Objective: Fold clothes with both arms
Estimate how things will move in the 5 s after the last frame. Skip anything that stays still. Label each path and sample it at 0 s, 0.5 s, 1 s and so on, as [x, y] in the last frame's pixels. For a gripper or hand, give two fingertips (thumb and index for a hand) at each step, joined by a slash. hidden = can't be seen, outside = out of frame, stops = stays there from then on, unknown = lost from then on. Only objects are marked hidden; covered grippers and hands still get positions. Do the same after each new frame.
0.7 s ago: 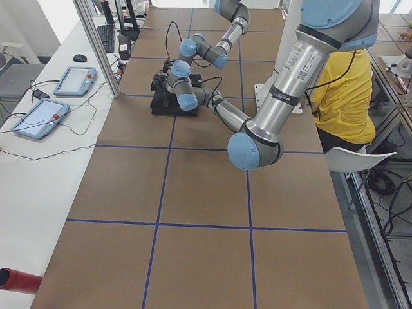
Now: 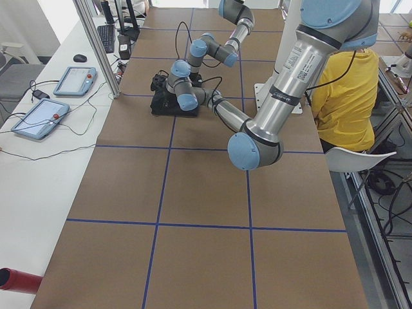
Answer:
pink plush toy: hidden hidden hidden hidden hidden [333, 83] [335, 91] [338, 94] [344, 93] [346, 91] [345, 87]
hand on the left: outside outside outside outside outside outside outside [338, 108]/[327, 98] [344, 101]/[330, 92] [346, 96]/[332, 88] [344, 92]/[332, 85]
robot's left gripper: [163, 112]/[169, 99] [164, 112]/[169, 99] [166, 114]/[171, 101] [166, 114]/[172, 101] [170, 117]/[176, 105] [168, 132]/[177, 120] [167, 174]/[178, 159] [177, 209]/[186, 190] [200, 231]/[206, 207] stops
robot's right gripper: [184, 96]/[187, 87] [182, 93]/[183, 90] [169, 87]/[169, 87] [159, 77]/[159, 77] [164, 71]/[166, 63] [183, 41]/[182, 33] [199, 16]/[197, 10] [217, 1]/outside [223, 1]/outside [220, 4]/outside [219, 6]/[219, 0]

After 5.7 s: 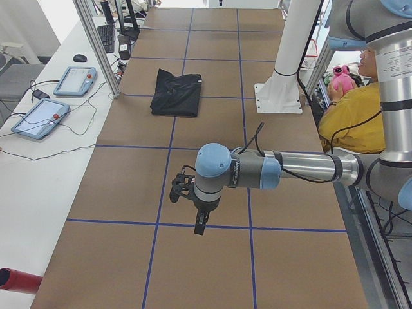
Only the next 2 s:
pink plush toy: [343, 82] [360, 87] [363, 88] [365, 88] [367, 89]
hand on the left: [341, 86]/[332, 81] [352, 79]/[346, 72] [356, 81]/[352, 73] [361, 84]/[356, 74] [365, 87]/[361, 76]

